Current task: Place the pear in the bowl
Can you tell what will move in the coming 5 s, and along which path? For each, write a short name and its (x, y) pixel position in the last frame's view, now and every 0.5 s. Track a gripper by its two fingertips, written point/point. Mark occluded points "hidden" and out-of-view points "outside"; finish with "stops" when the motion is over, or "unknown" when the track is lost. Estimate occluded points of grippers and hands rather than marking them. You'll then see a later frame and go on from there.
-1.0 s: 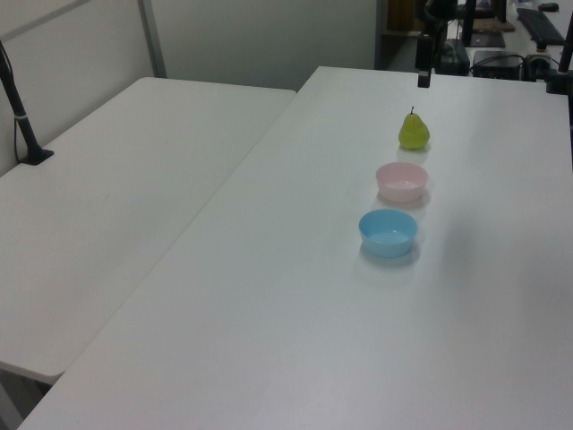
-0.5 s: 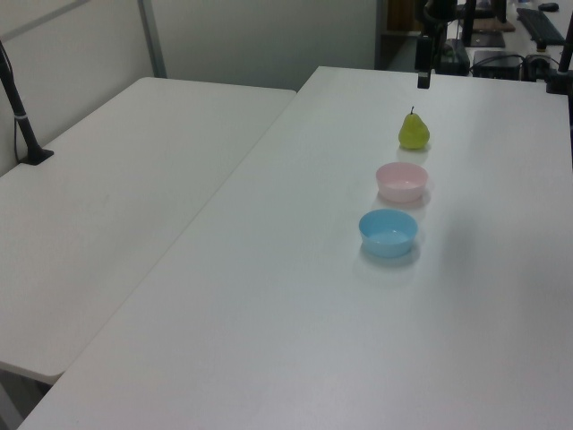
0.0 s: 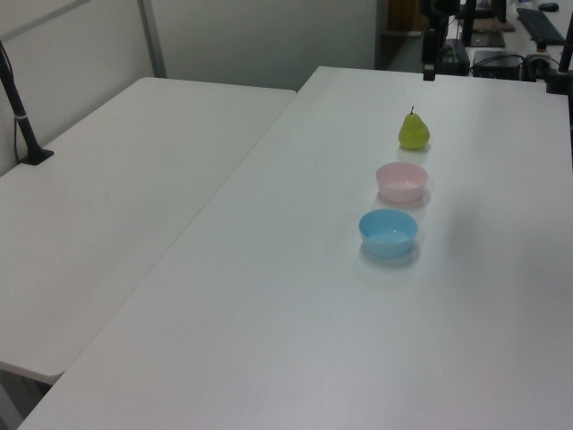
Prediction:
green pear: (414, 133) (414, 133) (414, 133) (414, 133) (414, 131) (414, 119) (414, 120) (410, 142) (403, 163) (402, 174) (405, 176)
gripper: (436, 62)/(429, 81) (439, 53)/(432, 70) (428, 84)/(422, 101) (421, 108)/(416, 126) (418, 123)/(415, 138) (418, 111)/(415, 124) (421, 107)/(417, 119) (415, 140)/(411, 155) (407, 161)/(402, 175) (404, 165)/(399, 181) (404, 129)/(394, 150)

